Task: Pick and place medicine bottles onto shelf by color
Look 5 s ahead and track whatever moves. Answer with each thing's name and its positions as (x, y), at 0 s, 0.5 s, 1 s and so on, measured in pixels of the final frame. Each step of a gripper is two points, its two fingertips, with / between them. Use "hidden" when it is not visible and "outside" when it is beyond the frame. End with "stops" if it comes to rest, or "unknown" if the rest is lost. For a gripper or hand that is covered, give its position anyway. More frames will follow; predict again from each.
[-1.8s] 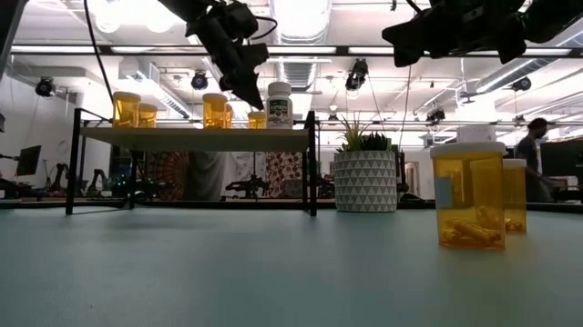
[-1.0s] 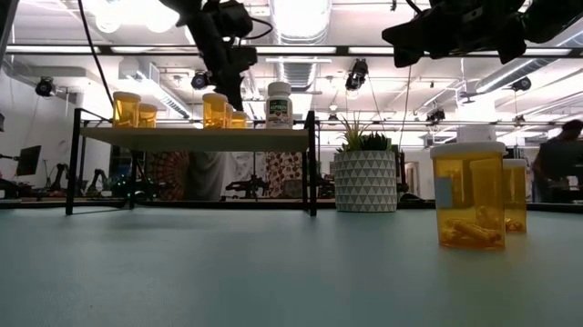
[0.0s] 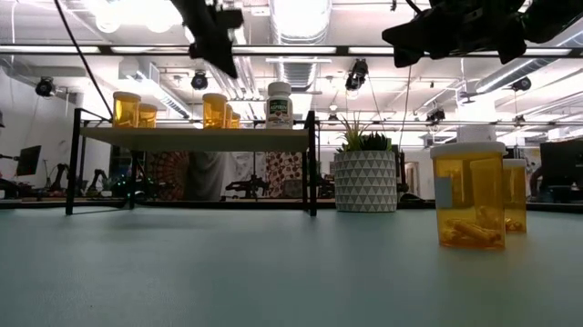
amber pill bottle with white cap: (499, 195) (499, 195) (499, 195) (499, 195) (499, 195) (499, 195) (499, 195) (499, 195) (495, 195) (467, 185) (356, 150)
robot's left gripper: (233, 69)/(233, 69) outside outside outside outside outside outside outside outside outside outside
robot's right gripper: (382, 35)/(382, 35) (381, 44)/(381, 44) (366, 47)/(366, 47) (369, 16)/(369, 16) outside (437, 46)/(437, 47) (476, 100)/(460, 117) (521, 153)/(494, 167) (500, 177)/(482, 182) (483, 163)/(471, 170) (347, 140)/(342, 146)

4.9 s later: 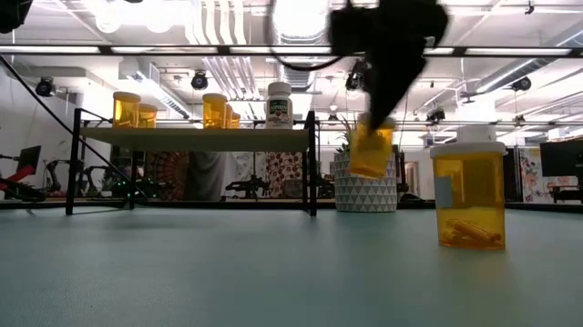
amber pill bottle with white cap: (372, 145) (291, 170) (274, 192) (273, 195) (273, 195) (273, 195) (274, 195) (274, 195) (264, 103) (227, 62) (175, 97)
robot's left gripper: outside outside outside outside (264, 25)/(262, 11) (288, 118)/(294, 112) (276, 161)/(282, 156) (278, 164)/(281, 162) (279, 82)/(281, 68) (209, 30)/(218, 24) (163, 85)/(176, 85)
robot's right gripper: (372, 131)/(367, 139) (284, 158)/(280, 161) (281, 156)/(275, 162) (333, 70)/(320, 85) (384, 35)/(366, 50) (405, 54)/(384, 65) (410, 66)/(388, 75) stops

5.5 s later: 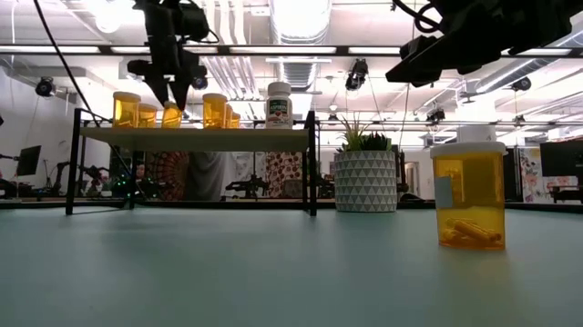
amber pill bottle with white cap: (171, 117) (166, 123) (166, 124) (166, 125) (166, 126) (165, 127) stops
robot's left gripper: (162, 104)/(174, 105) (156, 110)/(169, 111) (156, 110)/(169, 111) (155, 110)/(172, 112) (162, 93)/(175, 94) (159, 108)/(162, 109) (166, 98)/(168, 99) (162, 108)/(164, 109) (157, 107)/(160, 108) (183, 70)/(186, 70) outside
robot's right gripper: (411, 67)/(388, 77) (413, 71)/(391, 82) (413, 70)/(391, 82) (413, 71)/(391, 82) (413, 71)/(391, 82) (413, 71)/(391, 82) (413, 71)/(391, 82) (413, 71)/(391, 82) (413, 71)/(391, 82) (411, 69)/(390, 82) (418, 56)/(398, 80)

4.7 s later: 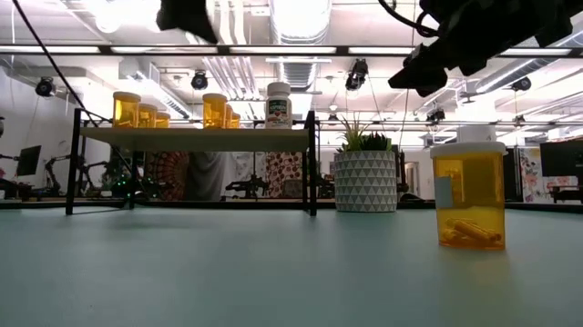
robot's left gripper: (212, 37)/(214, 35) outside outside outside outside outside outside outside outside outside outside
robot's right gripper: (410, 67)/(391, 84) (437, 36)/(410, 65) outside/(492, 38) outside outside outside outside outside (429, 12)/(383, 15) (357, 118)/(322, 116) (353, 103)/(309, 103)

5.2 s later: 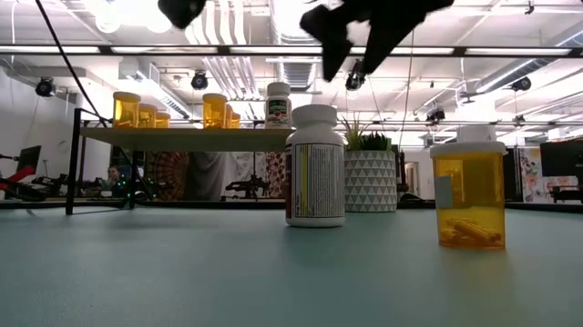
robot's left gripper: outside (256, 89)/(257, 86) (284, 148)/(287, 148) (292, 148)/(292, 146) (291, 119)/(291, 116) (297, 113)/(298, 110) (308, 143)/(309, 140) (277, 138)/(278, 135) (292, 131)/(294, 128) (285, 138)/(287, 135) (274, 66)/(275, 59)
robot's right gripper: (367, 73)/(330, 81) (343, 57)/(342, 58) (334, 112)/(334, 112) (345, 131)/(345, 131) (342, 128)/(342, 128) (360, 119)/(359, 119) (333, 148)/(333, 148) (356, 144)/(356, 144) (341, 154)/(341, 154) (351, 150)/(351, 150) (372, 138)/(372, 138)

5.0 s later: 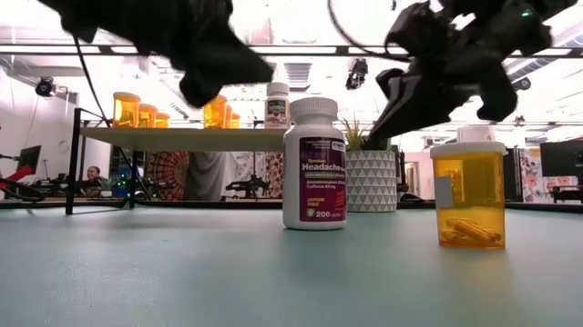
white medicine bottle with maroon label: (314, 165) (314, 165) (314, 165) (314, 165) (315, 161) (277, 102) (207, 41) (177, 56) (173, 92) stops
robot's left gripper: (274, 66)/(275, 59) (302, 37)/(306, 26) (309, 83)/(328, 59) (318, 104)/(342, 85) (319, 106)/(335, 93) (310, 33)/(314, 7) outside (182, 18)/(175, 12) (180, 58)/(175, 57) (183, 66)/(178, 64) (181, 58)/(175, 55)
robot's right gripper: (372, 138)/(372, 138) (393, 90)/(392, 90) (399, 96)/(398, 96) (400, 99)/(400, 99) (400, 99)/(400, 99) (400, 99)/(400, 99) (397, 92)/(397, 92) (389, 77)/(389, 77) stops

